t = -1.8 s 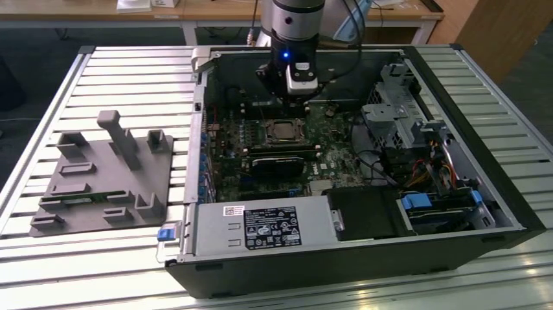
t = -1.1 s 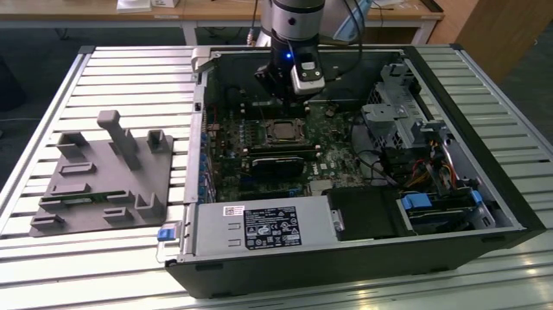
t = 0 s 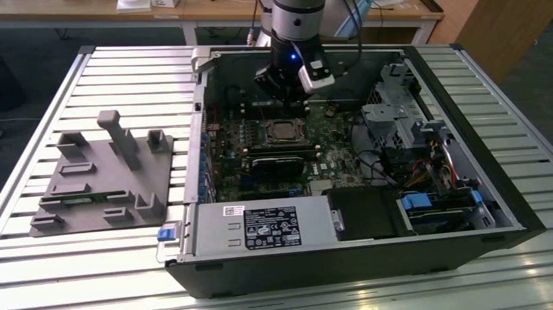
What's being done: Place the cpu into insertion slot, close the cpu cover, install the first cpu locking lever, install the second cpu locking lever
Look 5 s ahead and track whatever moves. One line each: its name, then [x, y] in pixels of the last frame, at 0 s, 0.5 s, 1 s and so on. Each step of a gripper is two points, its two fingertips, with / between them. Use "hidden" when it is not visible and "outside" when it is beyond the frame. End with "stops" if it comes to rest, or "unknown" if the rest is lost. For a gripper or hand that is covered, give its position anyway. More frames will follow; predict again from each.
gripper: [286, 118]/[285, 118] [285, 118]/[285, 118] [283, 118]/[283, 118] [279, 119]/[279, 119] [278, 119]/[278, 119] [270, 119]/[270, 119] [263, 120]/[263, 120] [259, 120]/[259, 120] stops

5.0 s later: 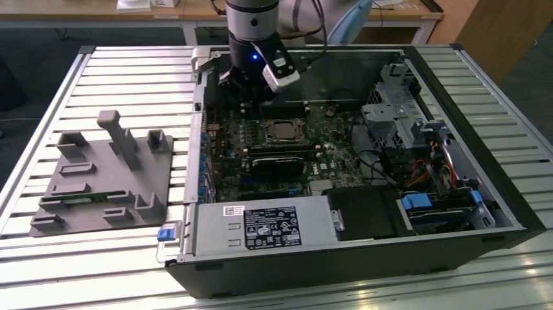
metal CPU locking lever: [263, 115] [263, 115] [263, 115] [263, 115] [263, 115] [263, 115] [263, 115] [267, 113] [272, 112] stops
gripper: [256, 119]/[256, 119] [255, 119]/[255, 119] [254, 116]/[254, 117] [253, 114]/[253, 114] [252, 112]/[252, 112] [252, 110]/[252, 110] [252, 109]/[252, 109] [257, 108]/[257, 108] [267, 108]/[267, 108] stops

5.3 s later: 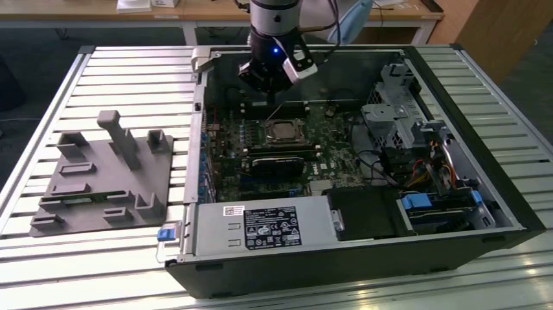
gripper: [271, 107]/[270, 107] [274, 109]/[274, 109] [278, 111]/[278, 111] [281, 112]/[281, 112] [284, 113]/[283, 113] [285, 115]/[284, 115] [286, 116]/[286, 116] [287, 118]/[287, 118] stops

